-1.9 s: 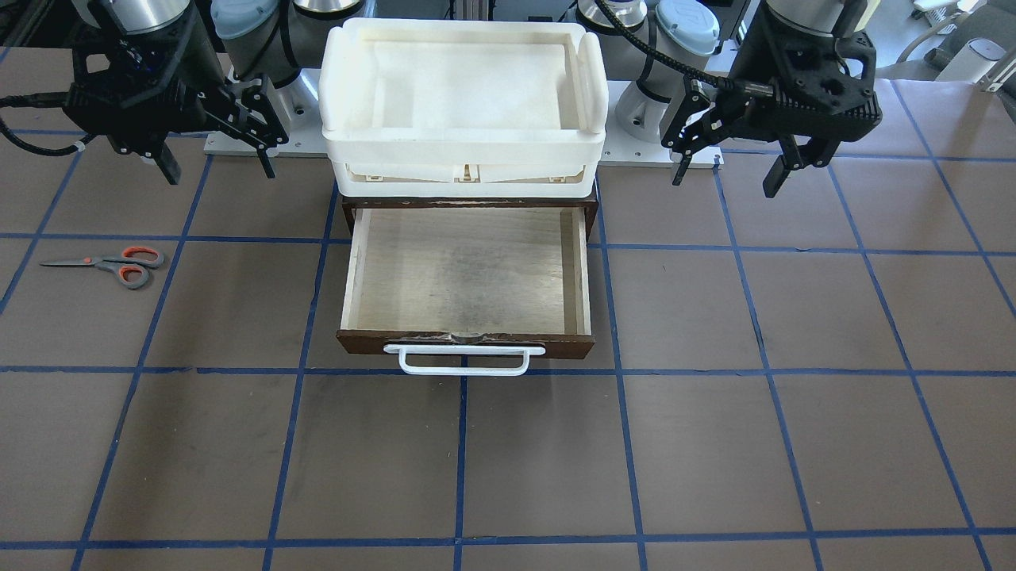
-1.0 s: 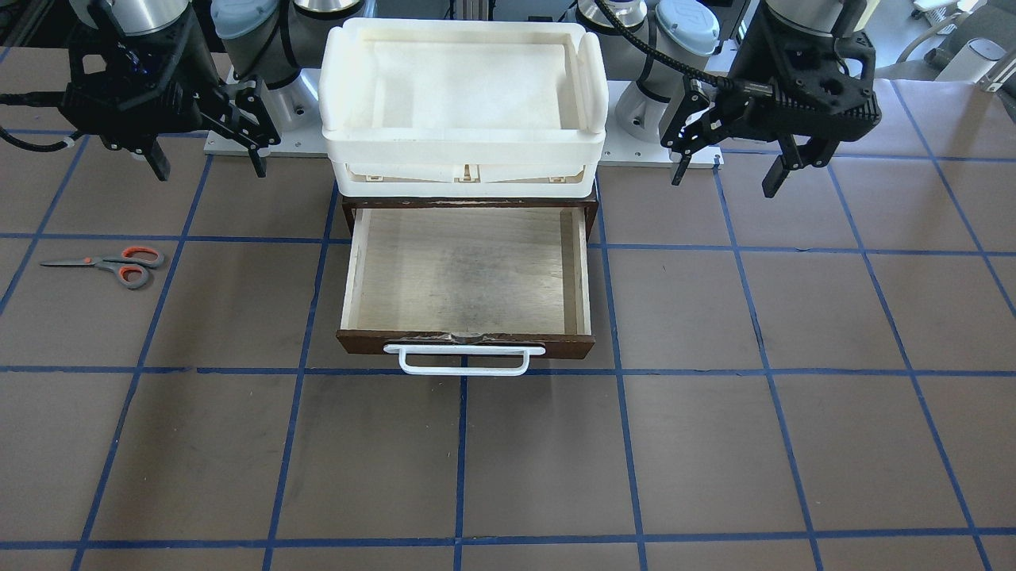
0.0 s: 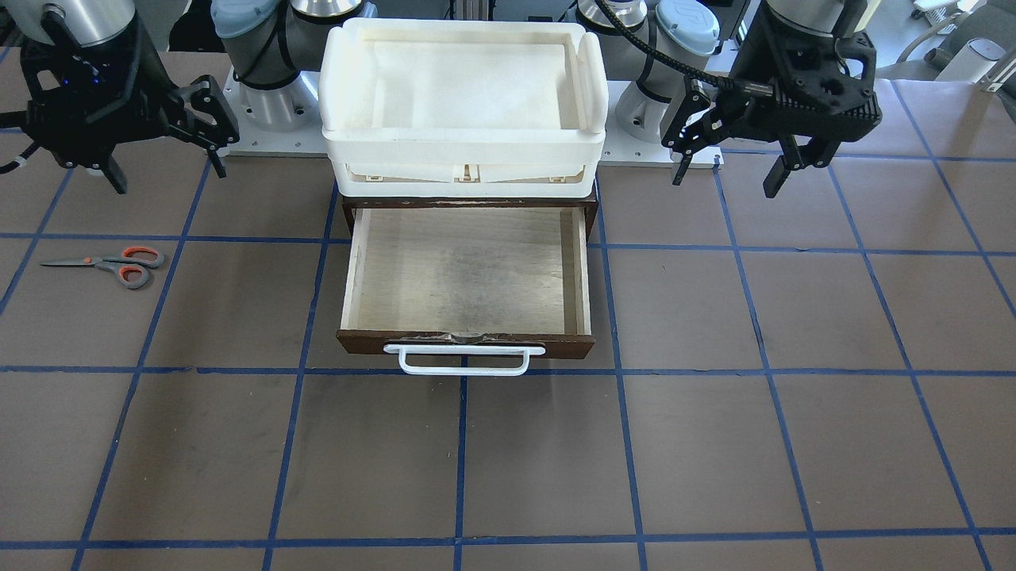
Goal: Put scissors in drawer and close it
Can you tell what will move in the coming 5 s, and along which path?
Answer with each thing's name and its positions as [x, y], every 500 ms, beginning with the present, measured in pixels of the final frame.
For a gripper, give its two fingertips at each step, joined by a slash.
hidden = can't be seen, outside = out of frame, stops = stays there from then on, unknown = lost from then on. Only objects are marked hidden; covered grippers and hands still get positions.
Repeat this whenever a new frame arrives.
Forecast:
left gripper: [122, 192]/[222, 176] [82, 196]/[164, 181] [41, 199]/[107, 186] [1, 203]/[49, 190] [28, 240]/[70, 208] [56, 275]/[91, 226] [69, 279]/[98, 231] [80, 282]/[105, 237] stops

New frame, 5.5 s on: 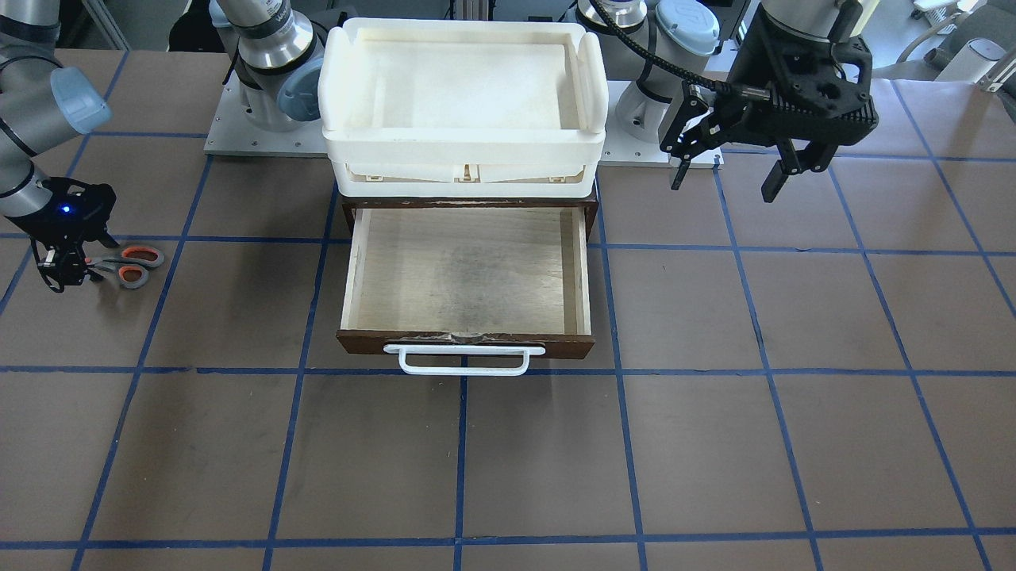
orange and grey scissors: [114, 265] [114, 265] [114, 265] [107, 264] [77, 260] [63, 258] [60, 258] [78, 259] [224, 270] [370, 282] [423, 290]
left gripper: [89, 281]/[110, 246] [90, 276]/[106, 250] [91, 271]/[103, 254] [85, 267]/[93, 256] [58, 264]/[65, 253] [41, 263]/[48, 252] [31, 263]/[38, 251] [43, 265]/[50, 252] [190, 277]/[195, 265] [337, 290]/[340, 277] [397, 298]/[400, 285]

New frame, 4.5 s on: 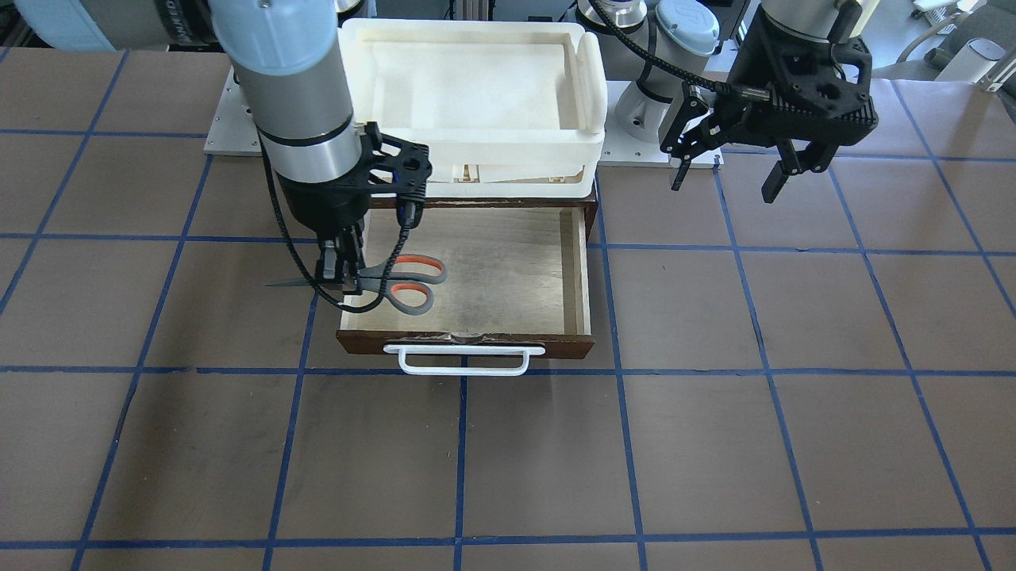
orange and grey scissors: [378, 282] [426, 290] [473, 298] [485, 290] [487, 281] [485, 274] [483, 279] [482, 288] stops
left gripper: [345, 290]/[348, 278] [400, 298]/[403, 286] [456, 306]/[458, 293] [473, 298]/[474, 286] [477, 289]/[477, 276] [476, 282]/[476, 269] [475, 288]/[476, 271] [474, 297]/[475, 275] [451, 300]/[455, 271] [383, 285]/[398, 248] [314, 252]/[362, 219]
right gripper: [675, 190]/[768, 201] [675, 190]/[768, 201] [675, 189]/[768, 200] [673, 187]/[766, 199] [671, 186]/[765, 198] [671, 186]/[765, 198] [672, 187]/[766, 200] [673, 189]/[766, 202] [674, 191]/[767, 203] [672, 198]/[764, 211] [658, 223]/[753, 239]

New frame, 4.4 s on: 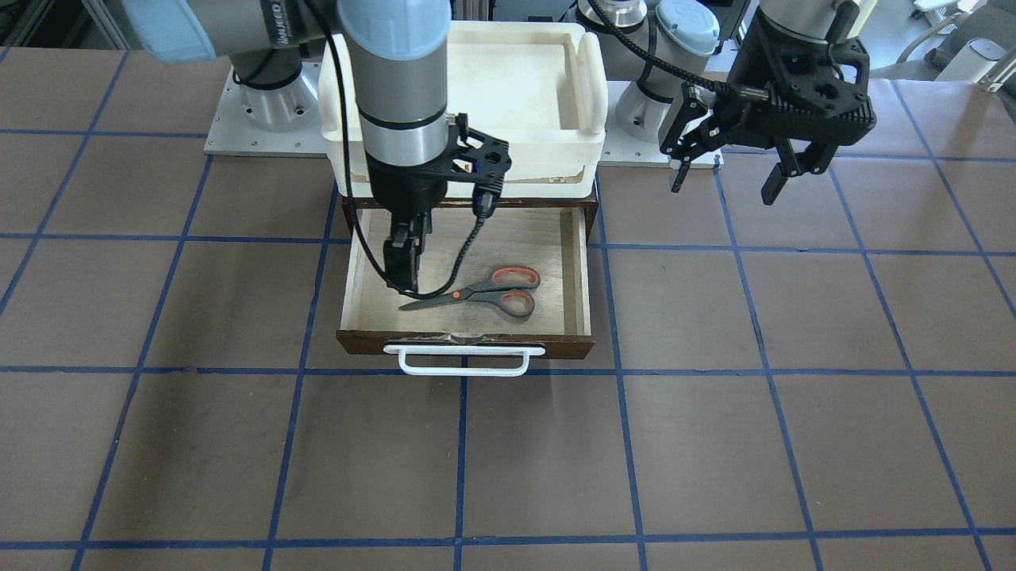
left gripper: [398, 292]/[406, 254] [329, 259]/[370, 225] [260, 227]/[334, 197] [208, 201]/[306, 177] [208, 195]/[305, 181] [208, 189]/[304, 186] [205, 186]/[301, 190] [194, 193]/[290, 197] [182, 200]/[279, 203] stops
right gripper: [675, 192]/[767, 205] [661, 217]/[755, 233] [647, 243]/[744, 261] [635, 276]/[727, 295] [628, 330]/[695, 343] [621, 384]/[663, 391] [615, 423]/[636, 426] [610, 412]/[629, 416] [604, 402]/[621, 407] [603, 390]/[619, 395] [604, 376]/[620, 381]

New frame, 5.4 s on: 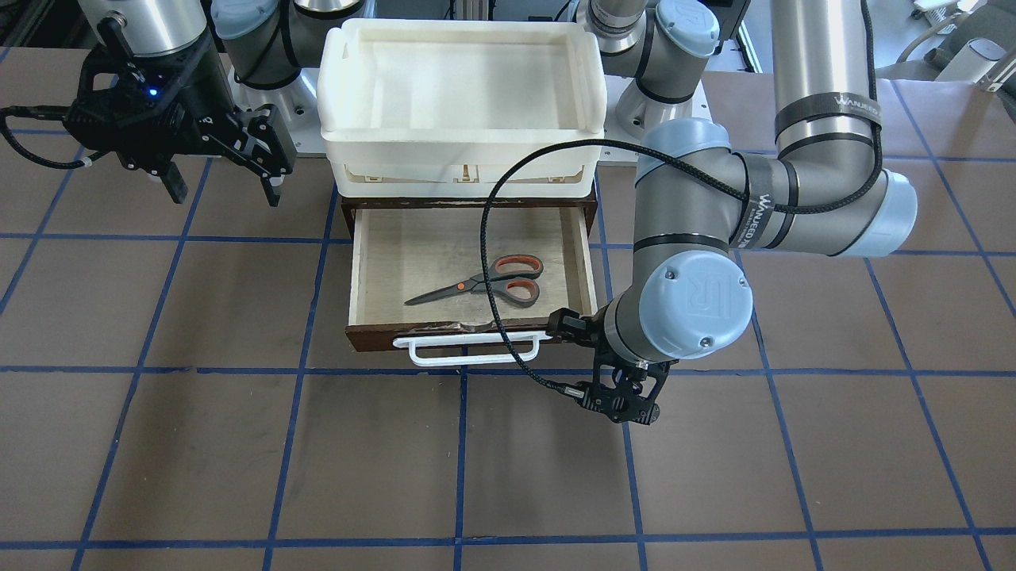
wooden drawer with white handle: [472, 273] [474, 266] [476, 259] [478, 252] [476, 256] stops
right gripper: [606, 366]/[622, 371] [613, 357]/[629, 362] [619, 349]/[635, 353] [625, 340]/[641, 344] [630, 355]/[646, 360] [636, 371]/[651, 376] [601, 387]/[617, 390] [556, 403]/[572, 404] [522, 412]/[538, 412] [514, 402]/[530, 402] [515, 388]/[531, 388]

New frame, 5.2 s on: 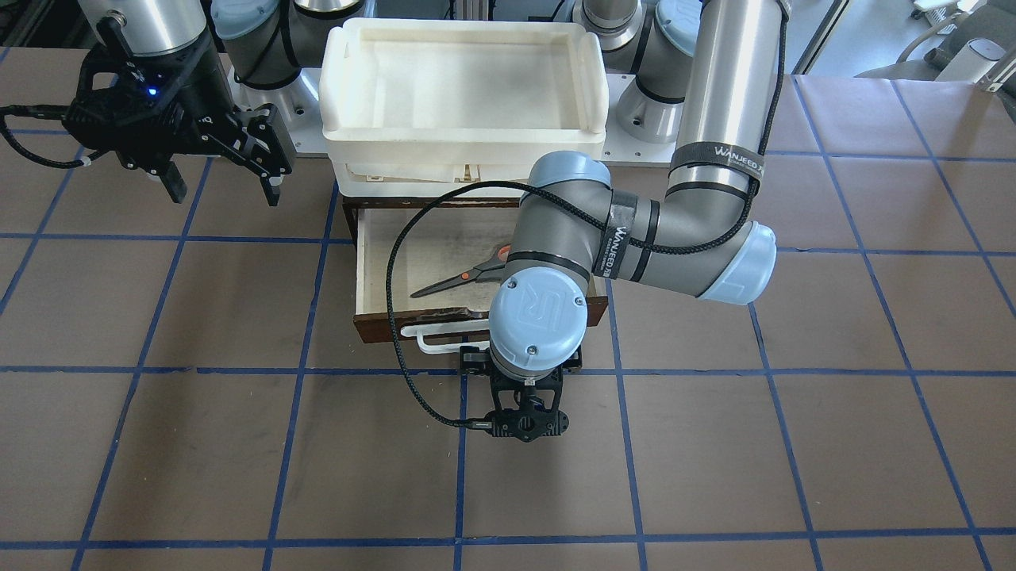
orange and grey scissors: [489, 271] [489, 266] [489, 261] [489, 256] [489, 251] [488, 244] [487, 236] [486, 228] hidden hidden hidden
wooden drawer with white handle: [475, 262] [475, 256] [475, 250] [475, 244] [475, 239] [474, 231] [473, 223] [471, 214] [470, 199] [469, 187] [468, 178]
right gripper: [516, 382]/[532, 382] [517, 374]/[533, 374] [518, 366]/[534, 366] [519, 359]/[535, 359] [520, 353]/[536, 353] [518, 345]/[534, 345] [513, 335]/[529, 335] [510, 324]/[526, 324] [511, 304]/[527, 304] [510, 292]/[526, 292] [508, 281]/[524, 281]

